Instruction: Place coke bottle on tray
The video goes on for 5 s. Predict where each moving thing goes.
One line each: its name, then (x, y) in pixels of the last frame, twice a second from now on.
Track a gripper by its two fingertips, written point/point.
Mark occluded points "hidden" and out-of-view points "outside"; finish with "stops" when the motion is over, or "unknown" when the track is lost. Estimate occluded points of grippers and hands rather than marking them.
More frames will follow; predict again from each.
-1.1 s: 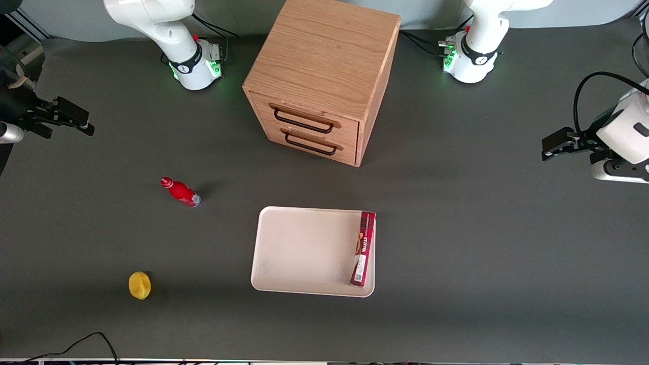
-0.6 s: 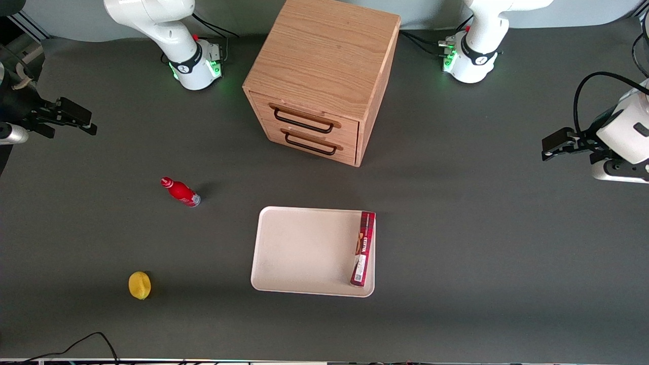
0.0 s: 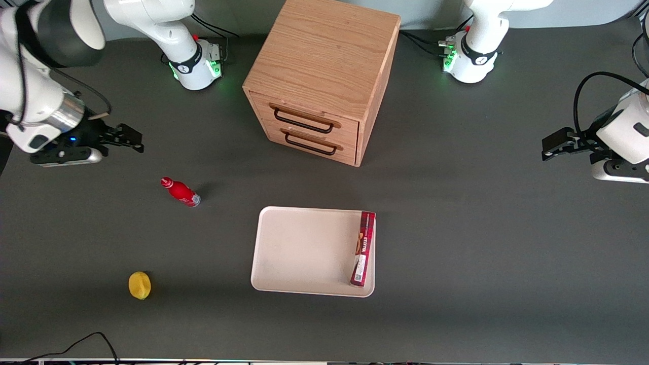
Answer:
red coke bottle: (182, 193) (182, 193) (182, 193) (182, 193) (167, 179) (137, 157) (145, 168) (197, 217) (235, 246) (254, 260) (261, 267)
gripper: (110, 154)/(143, 150) (141, 169)/(170, 166) (151, 182)/(178, 179) (162, 183)/(171, 182) (153, 175)/(163, 173) (95, 125)/(108, 123) (111, 154)/(124, 153) (177, 206)/(188, 207) (223, 237)/(234, 240) (239, 251)/(249, 254) (246, 257)/(256, 260)

